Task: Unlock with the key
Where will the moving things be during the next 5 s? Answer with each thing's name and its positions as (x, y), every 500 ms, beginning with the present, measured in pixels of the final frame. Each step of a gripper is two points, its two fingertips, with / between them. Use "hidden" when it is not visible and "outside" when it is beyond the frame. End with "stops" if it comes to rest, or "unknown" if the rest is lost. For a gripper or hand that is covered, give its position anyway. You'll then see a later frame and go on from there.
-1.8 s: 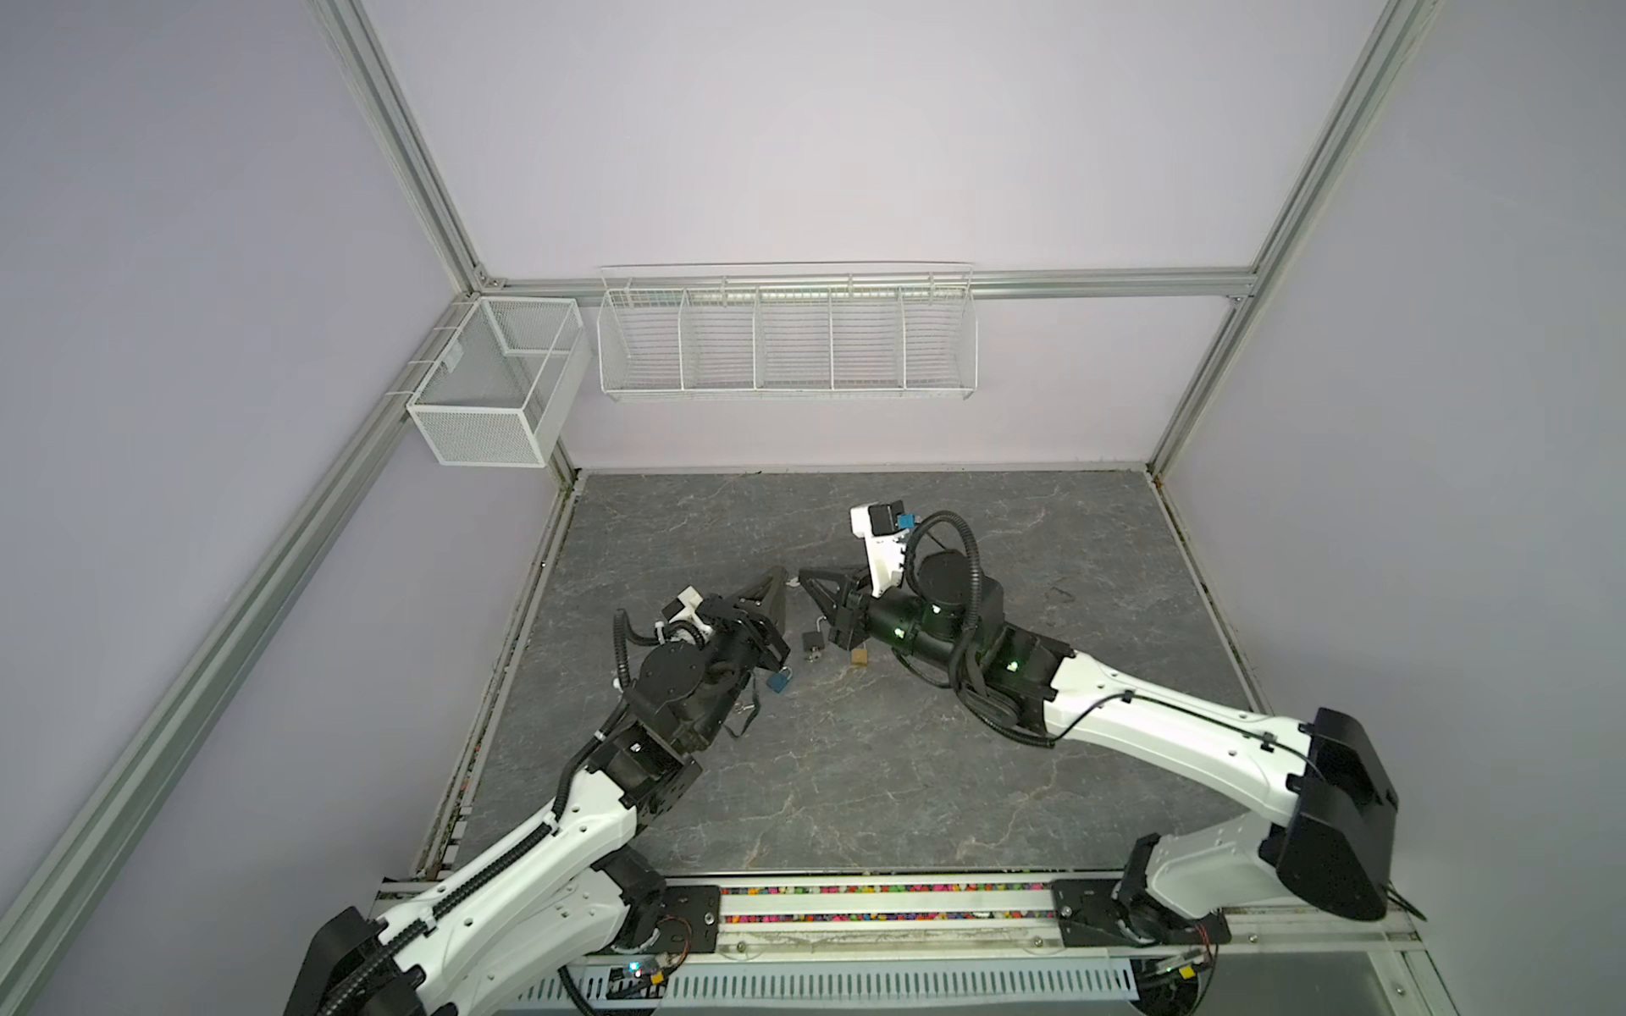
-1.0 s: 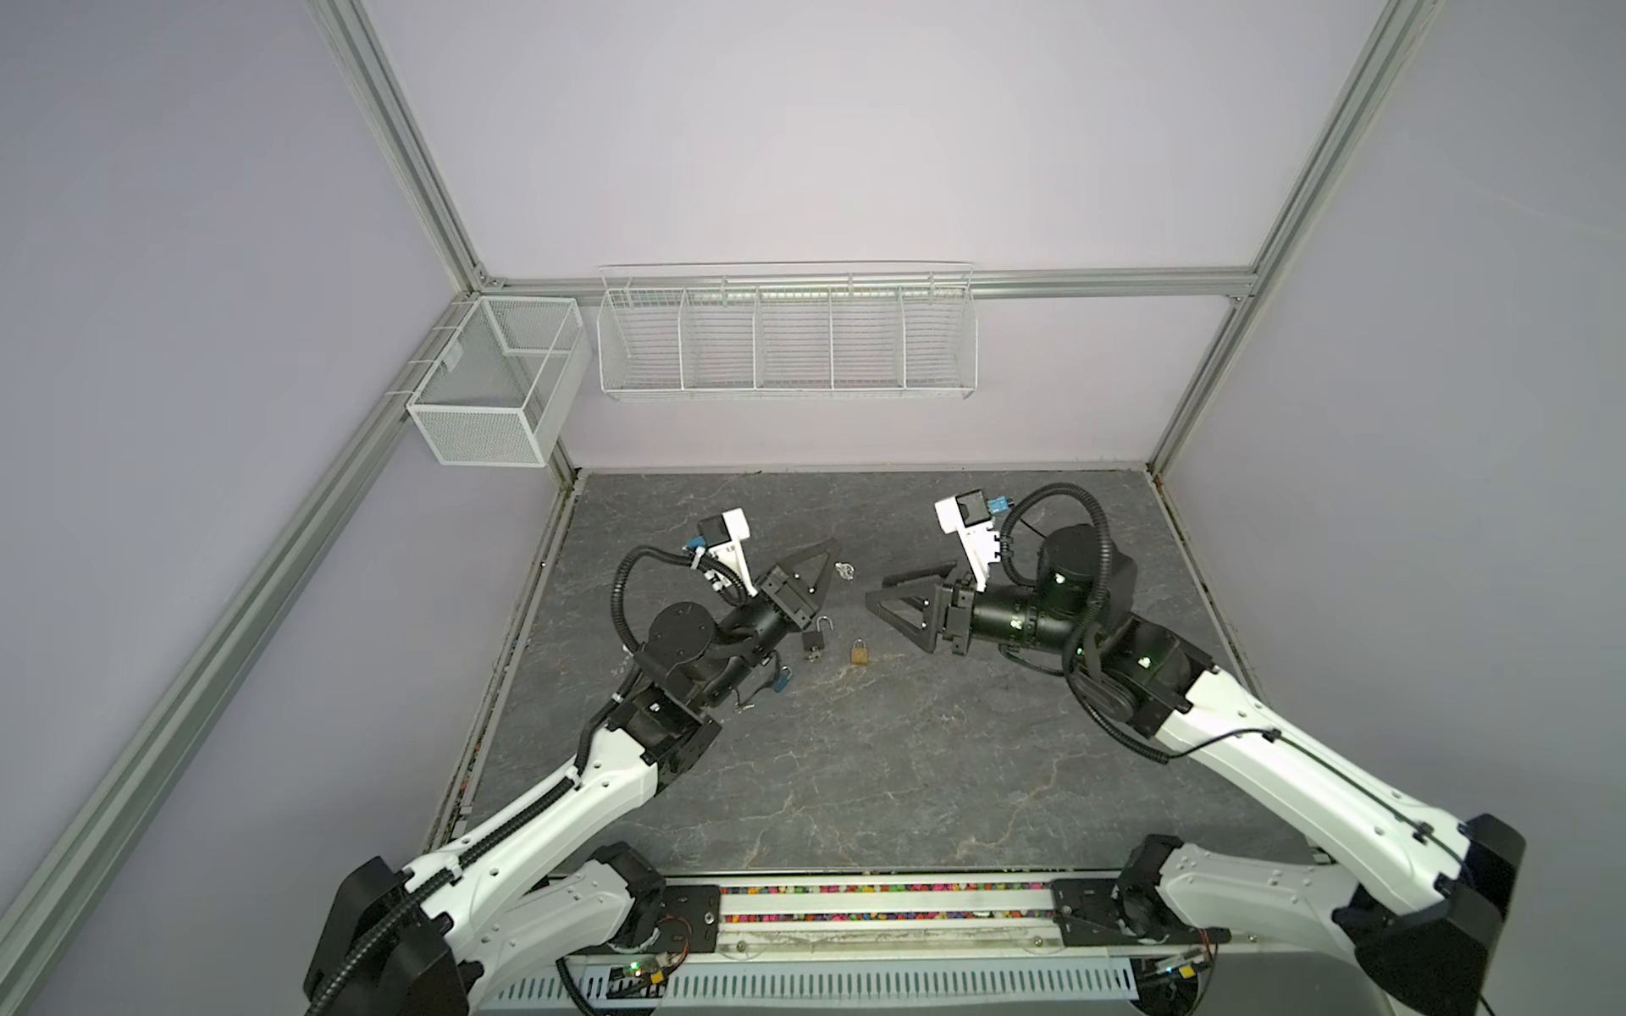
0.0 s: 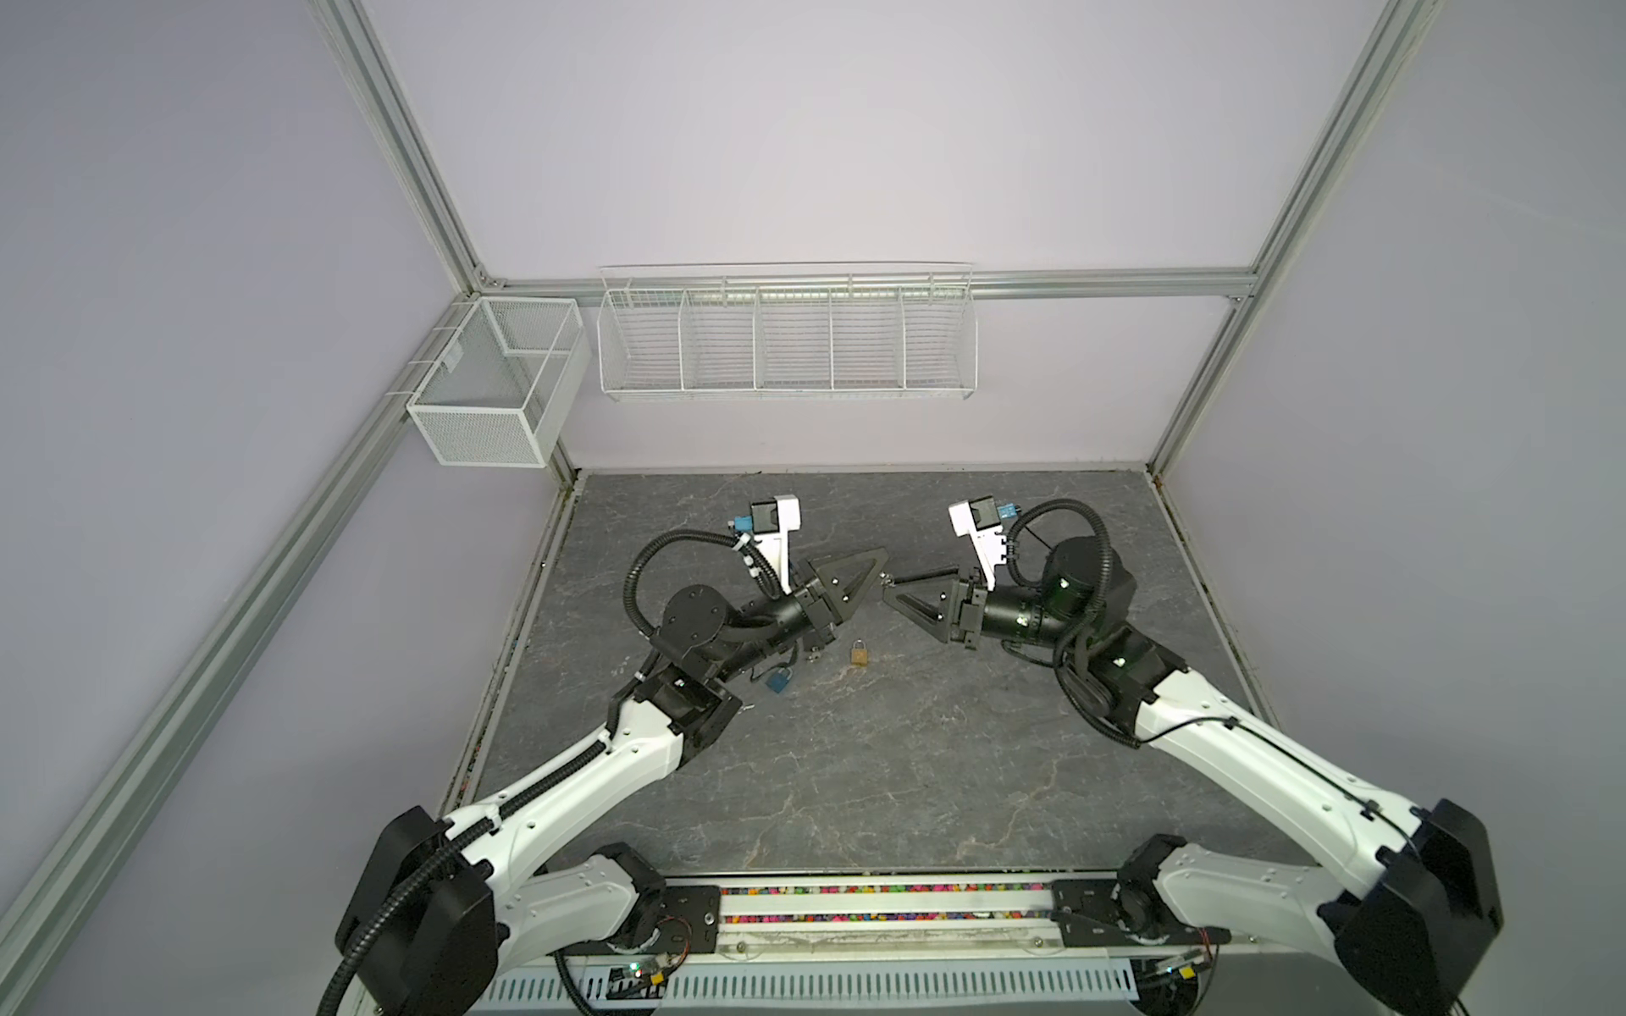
silver key with ring: (884, 577) (884, 577) (884, 577) (882, 577) (887, 579) (895, 596) (896, 612) (876, 600) (837, 589) (801, 578) (787, 572)
robot's left gripper: (885, 554)/(886, 554) (885, 554)/(886, 554) (886, 555)/(887, 556) (885, 555)/(886, 556) (882, 555)/(886, 558) (834, 546)/(852, 552) (841, 567)/(858, 563) (829, 577)/(845, 561) (806, 561)/(815, 543) (790, 560)/(795, 545) (771, 554)/(779, 538)
robot's right gripper: (883, 594)/(887, 587) (875, 590)/(878, 585) (874, 590)/(876, 586) (877, 590)/(878, 587) (880, 591)/(880, 590) (899, 607)/(900, 606) (898, 632)/(898, 630) (884, 597)/(886, 596) (839, 587)/(840, 585) (801, 580)/(802, 579) (794, 573)/(794, 572)

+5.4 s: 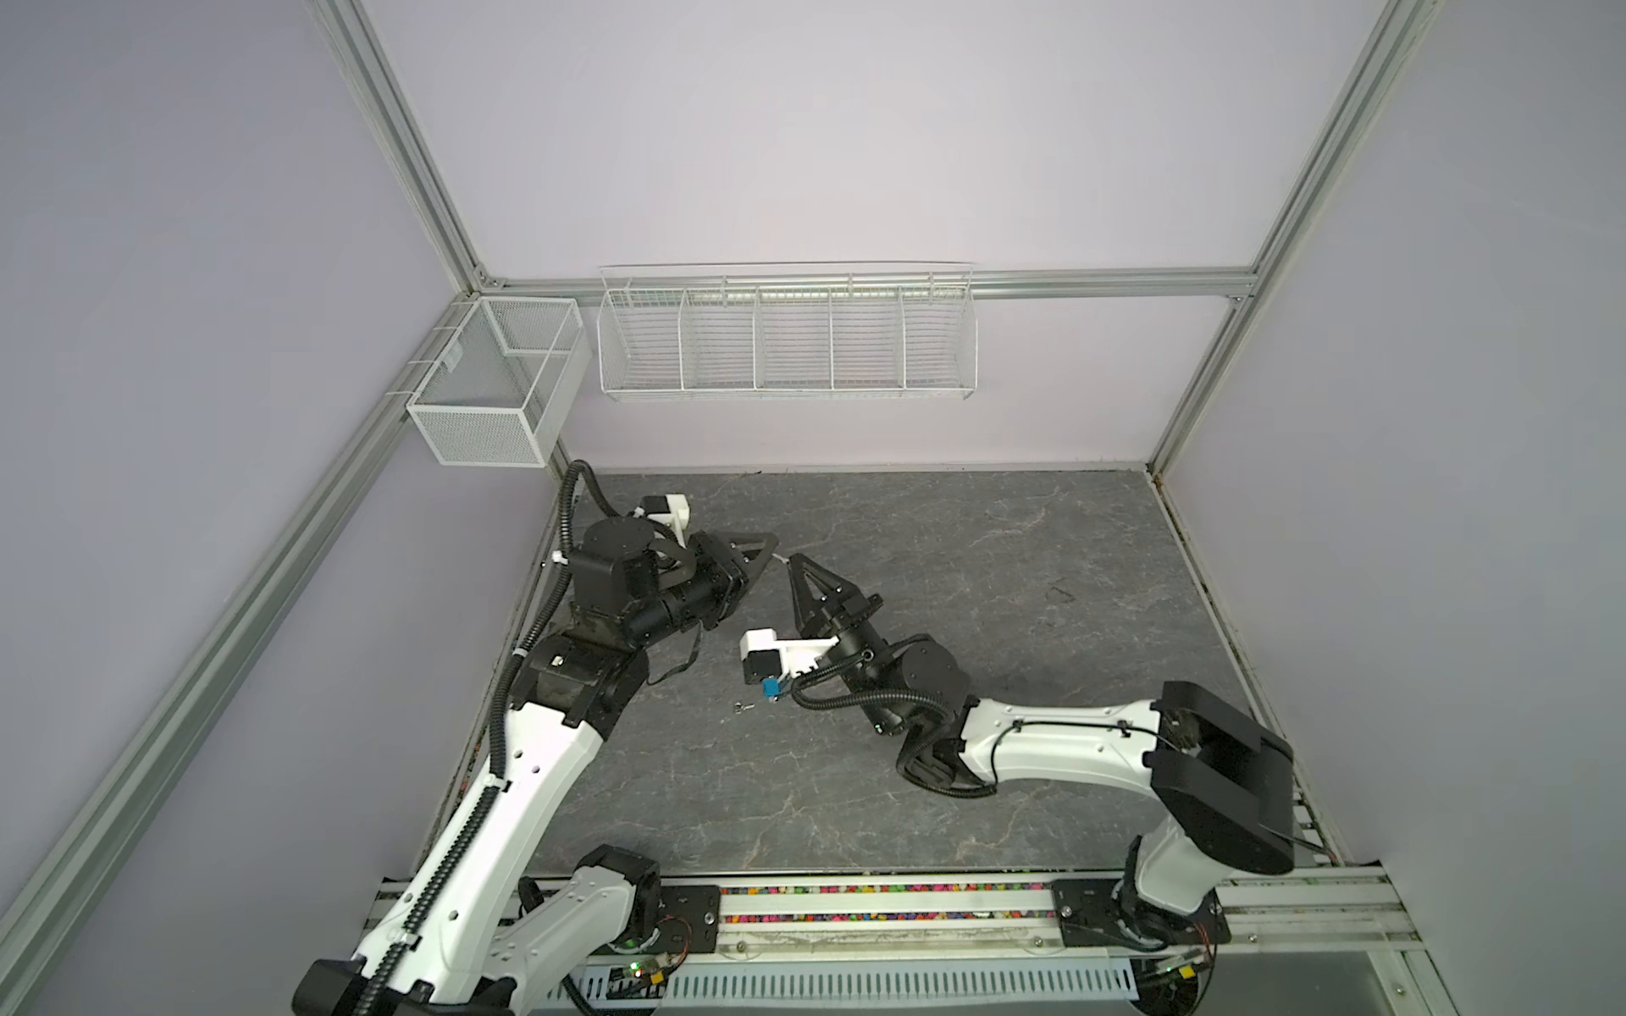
silver key with ring: (783, 556) (779, 558) (777, 559) (782, 548) (789, 531) (847, 541) (872, 548) (874, 549) (874, 551) (871, 554) (891, 589)
robot's left gripper: (769, 553)/(775, 540) (774, 545)/(777, 537) (777, 548)/(778, 546) (777, 543)/(778, 542) (779, 503)/(780, 502) (851, 520)/(851, 520) (874, 528)/(875, 528) (877, 532)/(878, 532) (878, 533)/(879, 533) (878, 538)/(879, 538) (846, 542)/(860, 541)
robot's right gripper: (793, 558)/(793, 557) (789, 562)/(790, 561) (784, 560)/(785, 560) (789, 570)/(793, 559) (871, 566)/(904, 515) (883, 609)/(891, 598) (878, 570)/(879, 568) (877, 558)/(876, 555) (874, 558)/(874, 557) (873, 562)/(873, 562) (897, 594)/(897, 594)

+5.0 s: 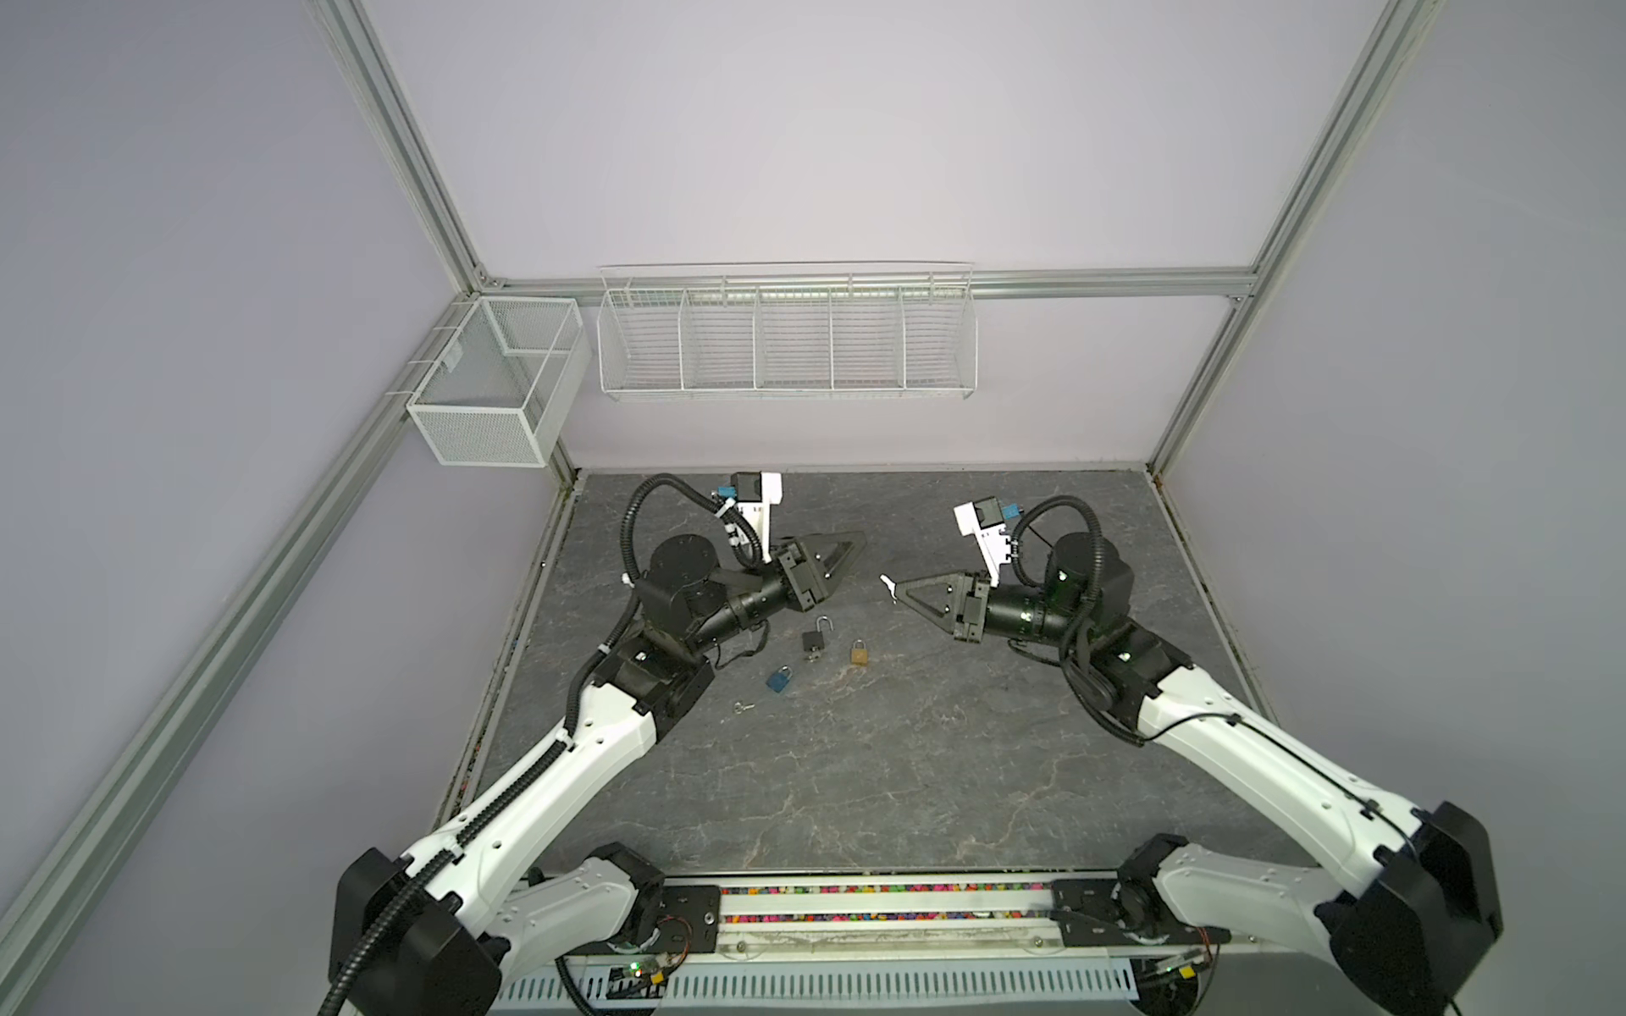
silver key with ring: (889, 584) (916, 655) (929, 685) (930, 686) (930, 686) (932, 686) (922, 675) (904, 656) (893, 642) stops
brass padlock: (859, 655) (859, 655) hidden hidden hidden hidden hidden hidden hidden (879, 622) (879, 619)
robot's left gripper: (849, 539)/(863, 539) (840, 638)/(867, 635) (845, 654)/(874, 655) (850, 655)/(873, 656) (852, 657)/(871, 658) (858, 653)/(870, 653) (872, 624)/(884, 619) stops
robot's right gripper: (894, 591)/(894, 591) (926, 673)/(927, 673) (932, 693)/(933, 693) (933, 694)/(933, 694) (933, 694)/(934, 694) (934, 693)/(935, 693) (926, 697)/(927, 697) (905, 655)/(906, 655) (895, 644)/(896, 644) stops

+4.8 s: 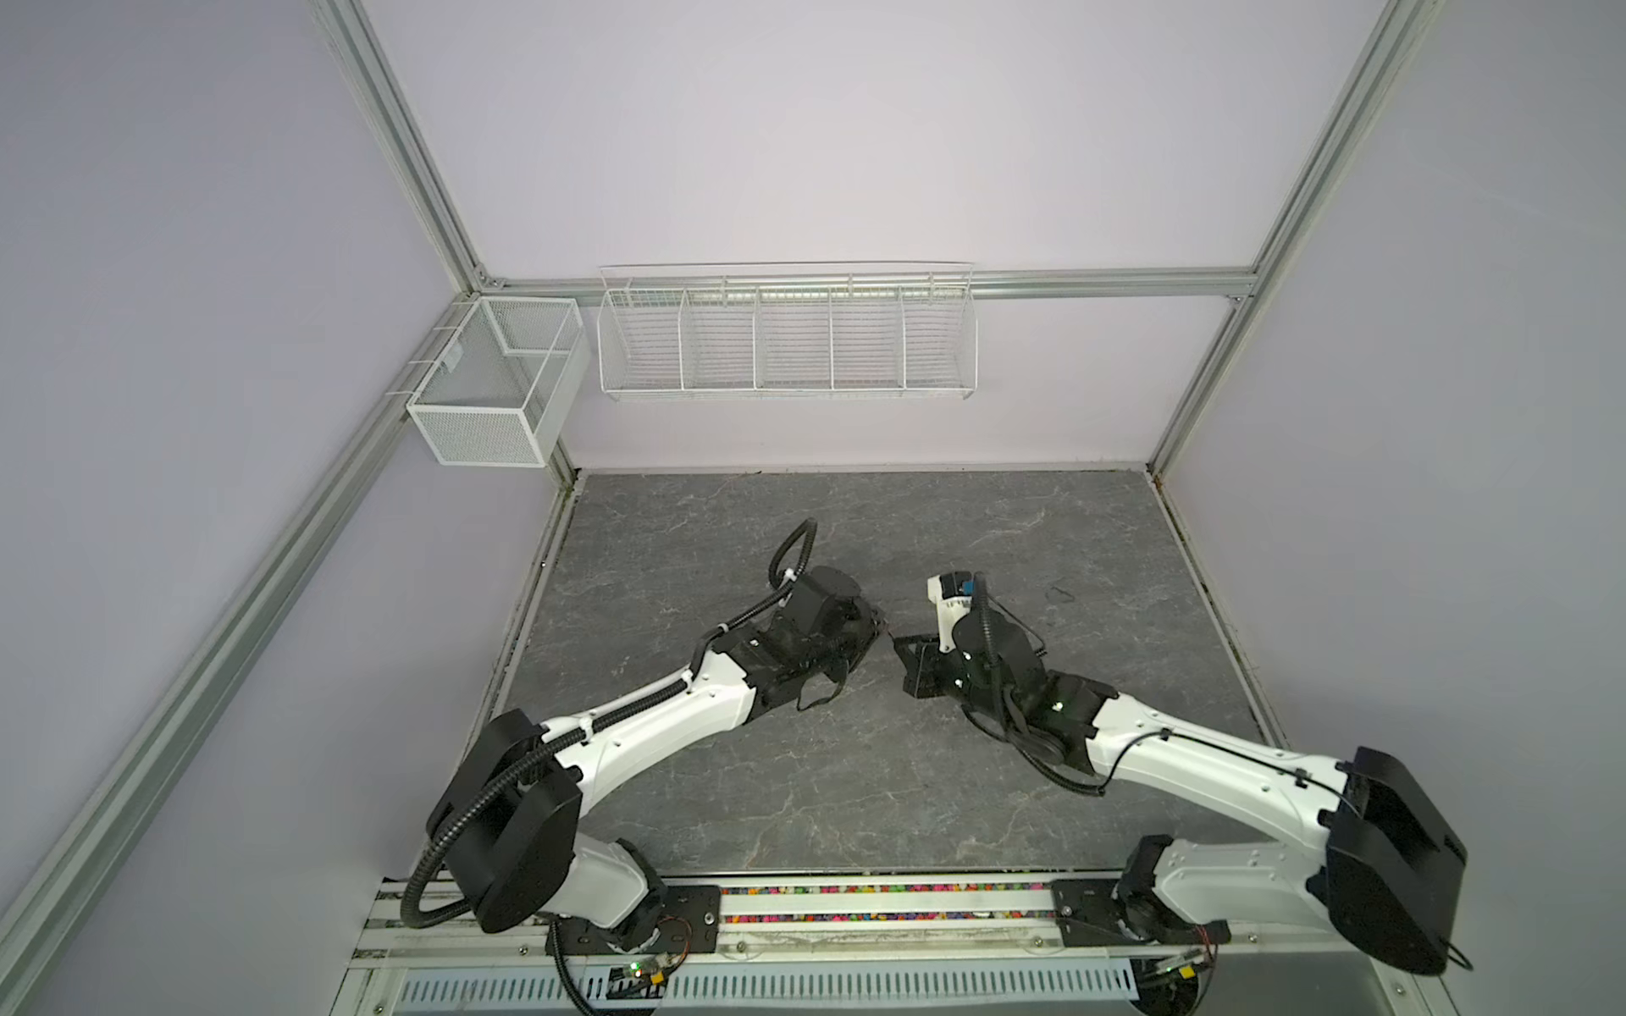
brass padlock: (879, 620) (879, 618) (879, 616) (874, 613) (864, 610) (861, 611) (860, 611) (858, 611) (871, 631) (888, 650) (892, 652)
robot's left gripper: (873, 626)/(880, 616) (874, 623)/(880, 612) (873, 620)/(880, 609) (871, 617)/(877, 606) (861, 614)/(868, 604) (860, 618)/(867, 607) (864, 617)/(870, 606) (861, 613)/(868, 603) (866, 644)/(879, 644) (877, 650)/(890, 655) (889, 653)/(902, 660)
robot's right gripper: (895, 644)/(896, 644) (893, 639)/(894, 639) (893, 634)/(894, 634) (888, 628)/(889, 628) (874, 625)/(875, 625) (870, 625)/(871, 625) (872, 624)/(873, 624) (872, 614)/(888, 620) (888, 619)/(932, 615) (884, 637)/(933, 628) (893, 630)/(945, 618)

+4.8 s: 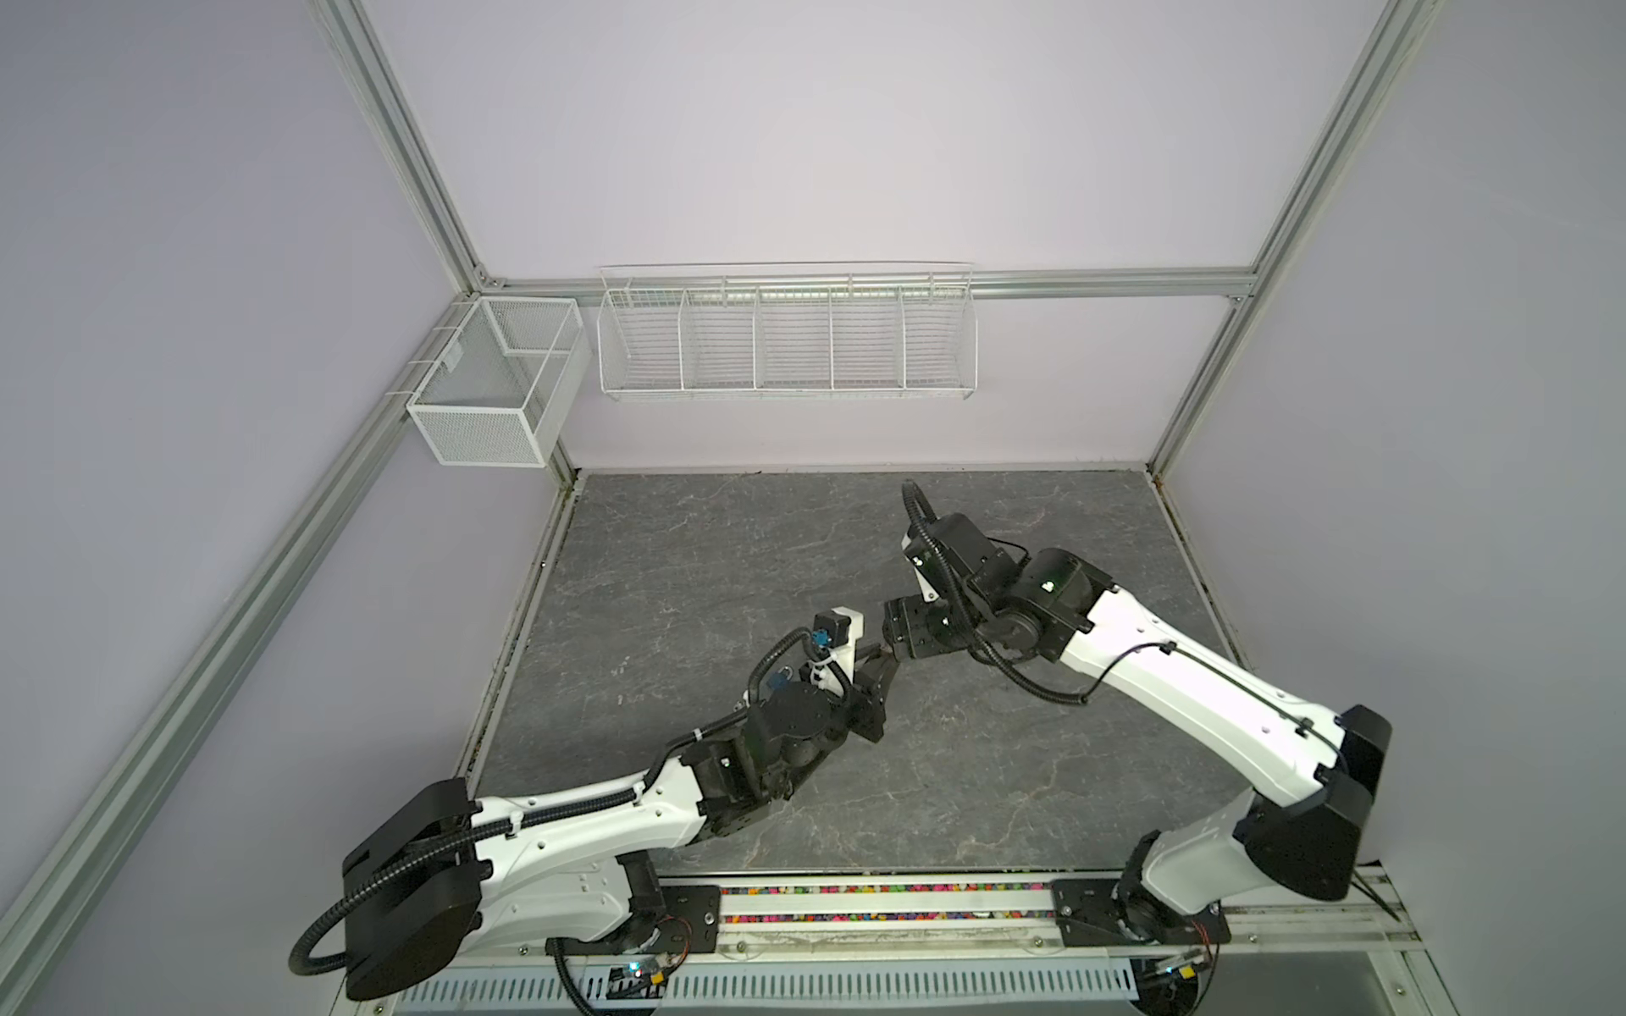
silver key with ring: (894, 655) (902, 658) (905, 660) hidden hidden hidden (912, 706) hidden hidden hidden hidden
brass padlock: (889, 650) (897, 655) (899, 658) (927, 671) hidden hidden (910, 696) hidden hidden hidden hidden
robot's left gripper: (883, 649)/(897, 654) (889, 657)/(902, 664) (887, 659)/(900, 665) (913, 673)/(927, 677) (906, 688)/(919, 687) (894, 692)/(924, 688) (813, 641)/(848, 631) (660, 638)/(695, 619) (632, 667)/(664, 643) (619, 678)/(650, 652) (615, 686)/(645, 658)
robot's right gripper: (886, 632)/(937, 622) (901, 628)/(955, 614) (914, 639)/(969, 622) (969, 649)/(1030, 644) (1005, 655)/(1063, 669) (1000, 654)/(1056, 667) (930, 664)/(985, 663) (770, 708)/(814, 697) (739, 703)/(768, 695) (729, 700)/(752, 694) (725, 703)/(738, 700)

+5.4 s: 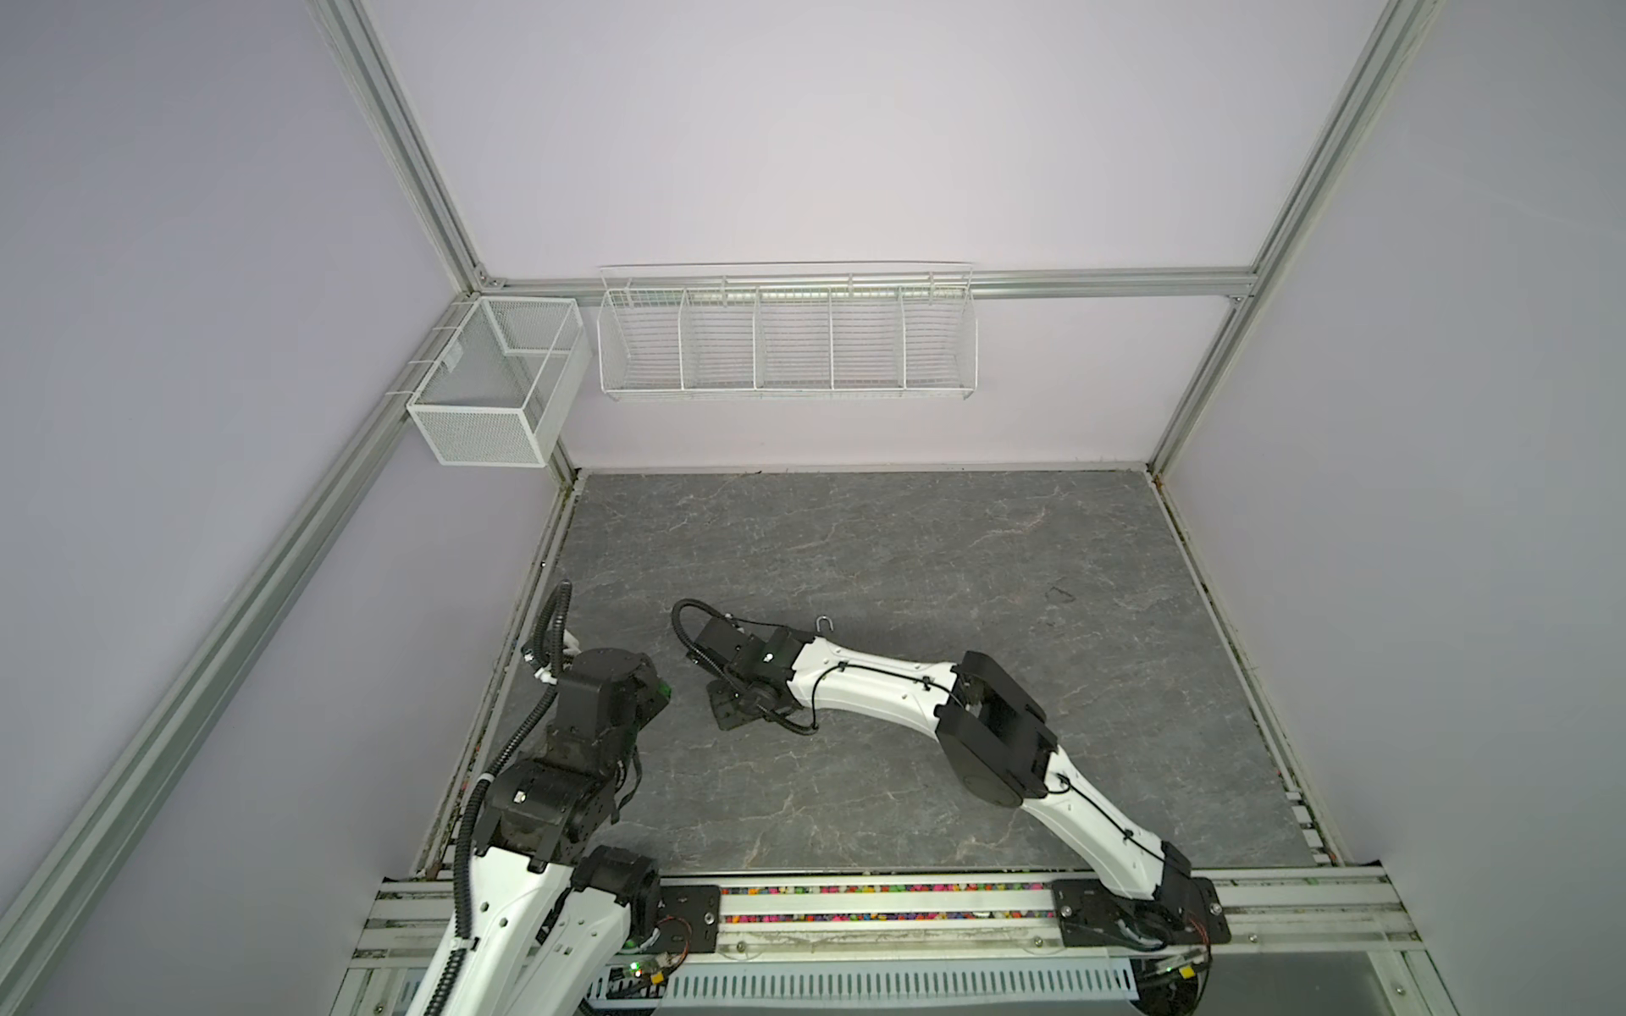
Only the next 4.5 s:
robot's left gripper: (616, 687)/(646, 659) (619, 690)/(647, 662) (630, 691)/(658, 663) (682, 674)/(704, 646) (765, 661)/(778, 632) (800, 618)/(819, 616) (858, 637)/(875, 662) (880, 644)/(896, 674) (894, 646)/(903, 664) (903, 656)/(904, 659)
robot's right gripper: (731, 706)/(739, 703) (734, 704)/(736, 703) (754, 703)/(756, 702) (804, 662)/(805, 662) (839, 642)/(841, 641) (881, 630)/(883, 629) (895, 619)/(896, 619) (896, 631)/(897, 630) stops

